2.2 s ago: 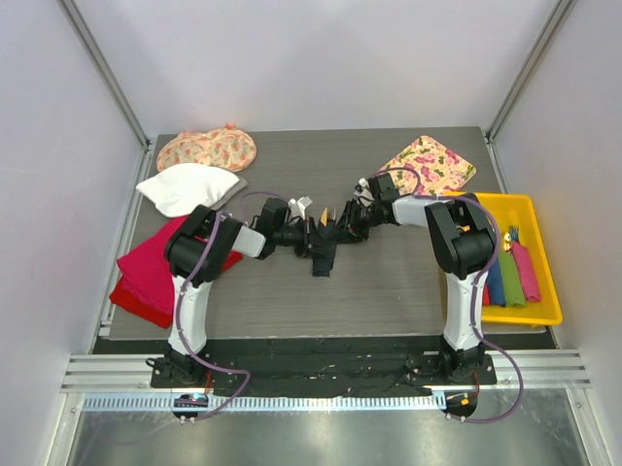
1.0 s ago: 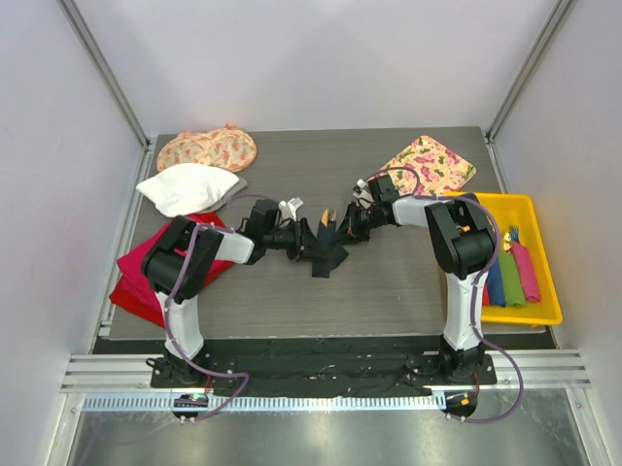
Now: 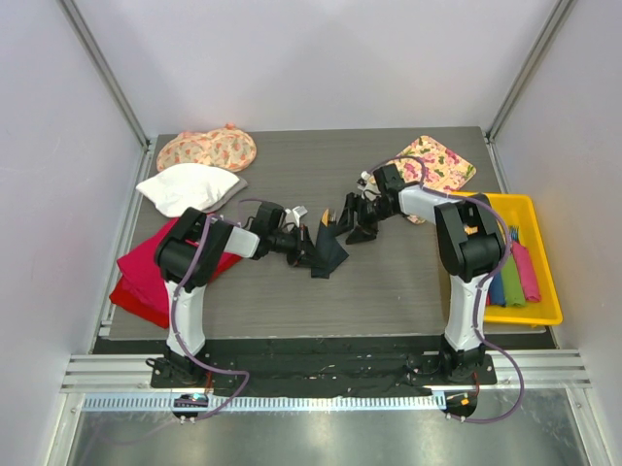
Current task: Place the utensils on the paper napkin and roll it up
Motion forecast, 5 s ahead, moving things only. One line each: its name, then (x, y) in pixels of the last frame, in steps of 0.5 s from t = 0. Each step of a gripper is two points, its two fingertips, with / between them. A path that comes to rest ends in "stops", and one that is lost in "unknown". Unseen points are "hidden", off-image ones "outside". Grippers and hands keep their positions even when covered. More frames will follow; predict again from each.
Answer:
robot's right gripper: (333, 236)/(346, 242) (335, 251)/(342, 254) (338, 255)/(338, 255) (338, 256)/(338, 256) (337, 255)/(337, 255) (338, 254)/(338, 254) (337, 255)/(337, 255) (330, 247)/(341, 250) (334, 245)/(336, 246) stops

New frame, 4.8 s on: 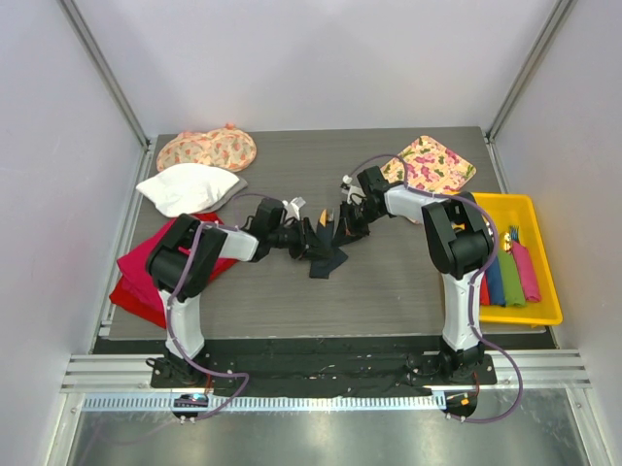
robot's left gripper: (328, 255)/(331, 254) (329, 265)/(329, 265) (330, 265)/(331, 265) (325, 263)/(331, 260) (286, 222)/(306, 217) (323, 257)/(325, 256) (324, 267)/(324, 266) (324, 267)/(325, 266) (325, 266)/(325, 266) (324, 266)/(326, 264) (279, 209)/(303, 205)
robot's right gripper: (335, 247)/(335, 247) (334, 244)/(337, 244) (333, 241)/(335, 242) (333, 250)/(333, 250) (333, 251)/(333, 251) (333, 251)/(333, 251) (333, 246)/(339, 247) (330, 236)/(343, 239) (326, 236)/(334, 238) (329, 237)/(329, 237) (327, 235)/(327, 235)

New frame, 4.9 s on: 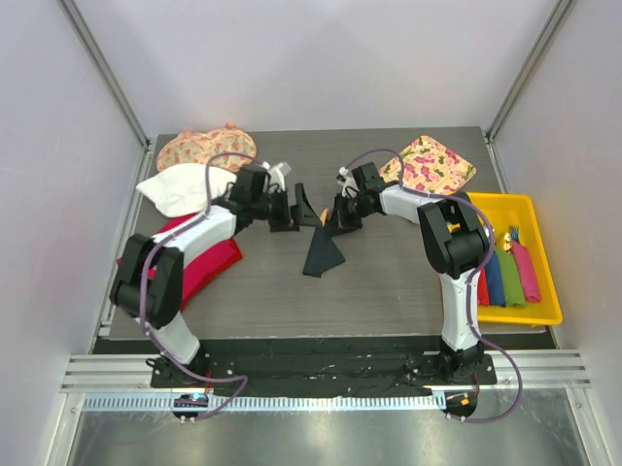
dark napkin roll with utensils: (323, 247) (321, 244) (320, 241) (323, 231) (320, 218) (312, 221) (299, 236) (293, 243) stops
robot's left gripper: (300, 229)/(321, 224) (239, 188)/(268, 185) (247, 203)/(270, 197) (257, 207)/(276, 203) (266, 218)/(280, 219) (274, 207)/(281, 220) (279, 208)/(283, 235) (285, 215)/(287, 244) (291, 228)/(292, 242) (290, 233)/(290, 236) (289, 229)/(289, 232)
robot's right gripper: (327, 236)/(327, 236) (326, 232)/(326, 232) (325, 228)/(325, 228) (323, 220)/(323, 220) (320, 209)/(320, 209) (308, 206)/(308, 206) (295, 223)/(295, 223) (286, 234)/(286, 234) (286, 232)/(286, 232) (287, 229)/(287, 229) (289, 235)/(300, 207)

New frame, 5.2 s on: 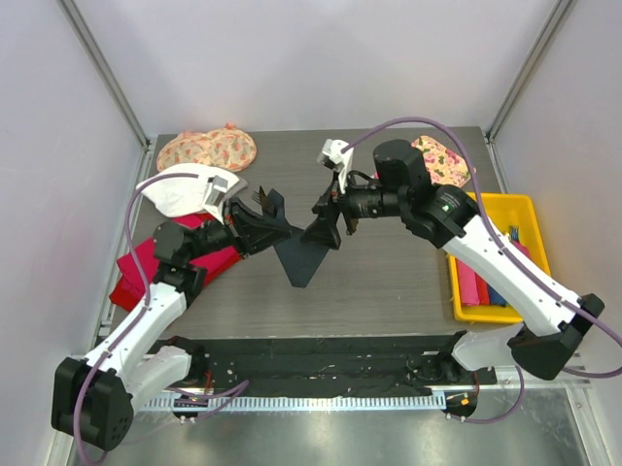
dark napkin roll with utensils: (293, 242) (292, 237) (292, 236) (292, 234) (292, 228) (291, 228) (290, 228) (292, 226) (296, 224) stops
robot's left gripper: (289, 227)/(289, 229) (288, 222)/(289, 224) (287, 221)/(288, 223) (287, 219)/(287, 221) (290, 215)/(291, 216) (296, 218)/(297, 220) (297, 219)/(297, 220) (297, 218)/(298, 220) (295, 211)/(296, 213) stops
robot's right gripper: (301, 236)/(313, 209) (319, 248)/(331, 226) (320, 234)/(323, 230) (320, 234)/(320, 234) (314, 221)/(314, 221) (295, 233)/(295, 233) (287, 239)/(287, 239) (300, 234)/(302, 231) (329, 227)/(337, 217) (318, 232)/(328, 220) (299, 241)/(308, 229)

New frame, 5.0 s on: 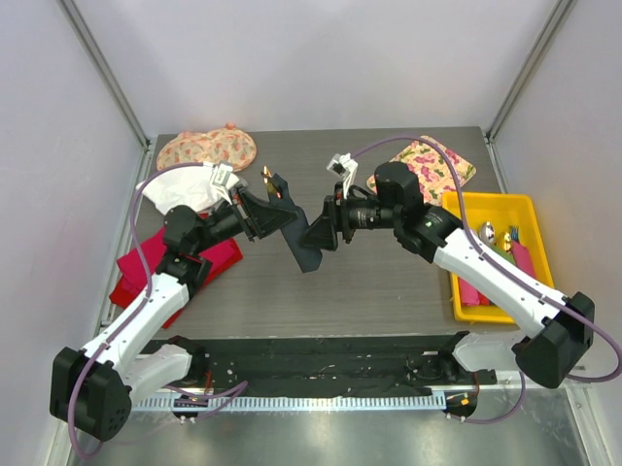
robot's right gripper: (300, 240)/(308, 228) (288, 245)/(294, 233) (285, 244)/(287, 240) (284, 241)/(285, 237) (284, 237)/(285, 233) (283, 236)/(285, 233) (285, 237)/(288, 231) (300, 235)/(307, 224) (298, 230)/(303, 222) (293, 227)/(297, 221) (296, 236)/(297, 234)

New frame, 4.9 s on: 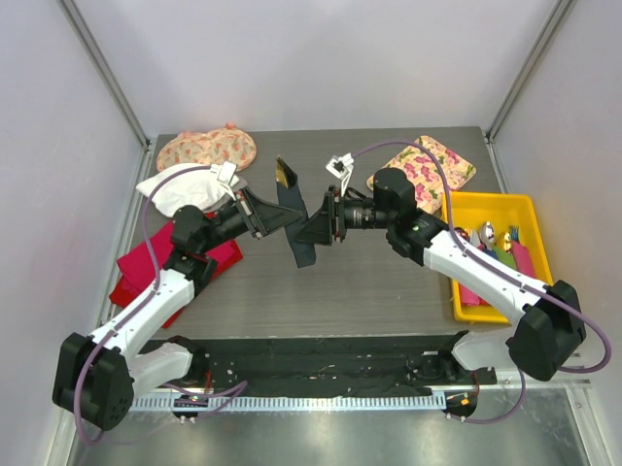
dark napkin roll with utensils: (295, 214) (297, 214) (298, 215) (297, 214) (297, 213) (297, 213) (297, 213) (297, 211) (297, 209) (306, 203) (396, 203)
robot's right gripper: (294, 236)/(298, 231) (295, 241)/(298, 235) (297, 246)/(299, 243) (310, 247)/(317, 238) (312, 241)/(312, 241) (308, 225)/(314, 216) (304, 218)/(312, 210) (297, 225)/(301, 220) (296, 227)/(296, 226) (306, 218)/(306, 217) (385, 211)/(386, 211)

